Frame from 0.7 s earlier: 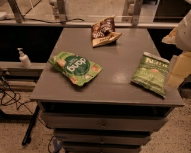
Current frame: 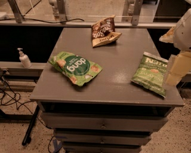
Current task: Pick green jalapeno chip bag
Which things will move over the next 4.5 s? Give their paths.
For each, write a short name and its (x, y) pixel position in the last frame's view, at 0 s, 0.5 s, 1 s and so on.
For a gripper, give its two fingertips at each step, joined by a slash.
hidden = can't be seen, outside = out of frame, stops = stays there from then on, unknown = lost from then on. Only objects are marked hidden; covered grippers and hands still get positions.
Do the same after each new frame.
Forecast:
green jalapeno chip bag: (153, 74) (153, 74) (153, 74) (153, 74) (153, 74) (153, 74) (153, 74) (152, 73) (151, 71) (151, 71)
robot gripper: (160, 40)/(166, 88) (154, 40)/(161, 85) (151, 43)/(161, 84) (150, 48)/(164, 86) (150, 54)/(170, 91) (150, 61)/(173, 94) (149, 68)/(168, 93) (150, 68)/(166, 87) (152, 68)/(163, 81) (153, 68)/(162, 77)

